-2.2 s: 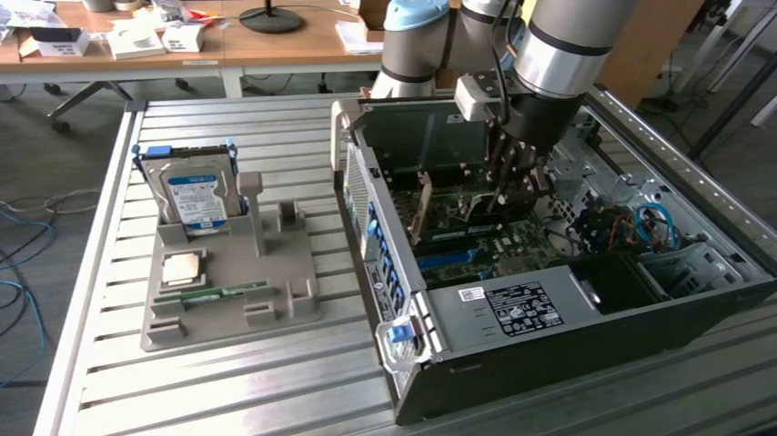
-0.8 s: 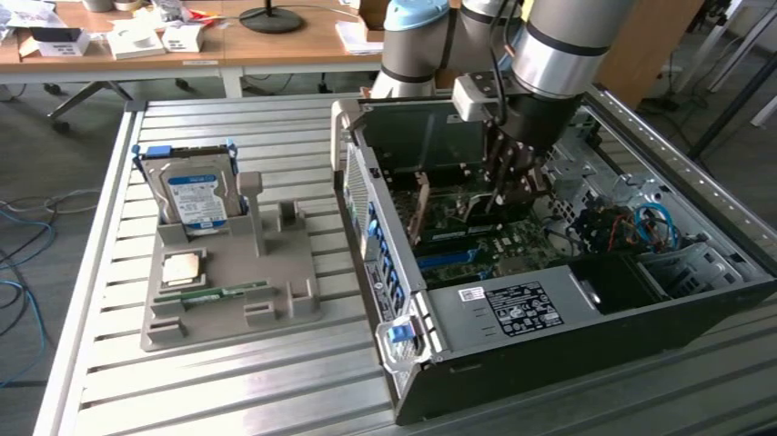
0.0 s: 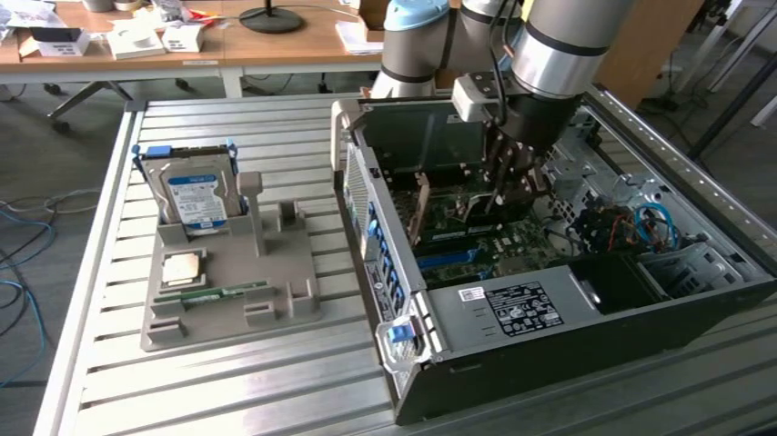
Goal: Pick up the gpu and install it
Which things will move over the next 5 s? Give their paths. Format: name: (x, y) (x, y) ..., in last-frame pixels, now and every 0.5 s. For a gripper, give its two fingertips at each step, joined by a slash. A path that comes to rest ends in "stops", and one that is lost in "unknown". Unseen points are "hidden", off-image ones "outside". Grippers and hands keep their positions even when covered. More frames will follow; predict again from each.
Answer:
gripper: (463, 220)/(467, 230) (462, 220)/(467, 231) (462, 221)/(467, 231) (461, 222)/(466, 232) (461, 223)/(465, 233) (459, 223)/(463, 234) (458, 224)/(463, 234) (456, 227)/(461, 238) (456, 229)/(460, 239) stops

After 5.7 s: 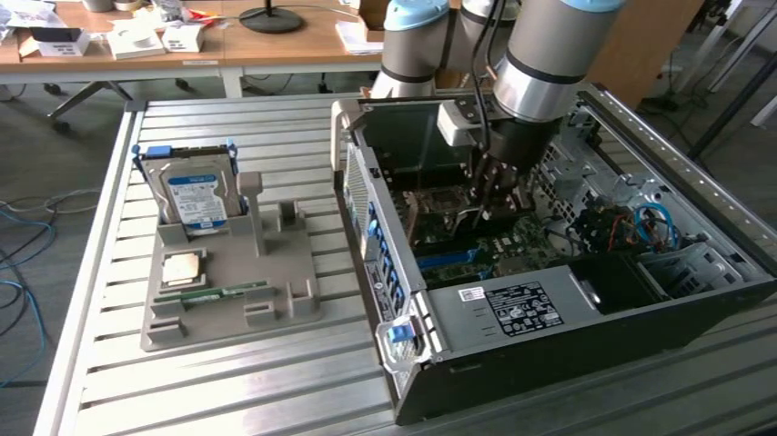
graphics card with metal bracket: (454, 226) (453, 228) (451, 230) (449, 231) (448, 233) (446, 234) stops
gripper: (449, 233)/(454, 243) (447, 236)/(451, 246) (446, 238)/(450, 248) (444, 238)/(448, 248) (444, 240)/(448, 250) (442, 240)/(446, 251) (440, 241)/(445, 252) stops

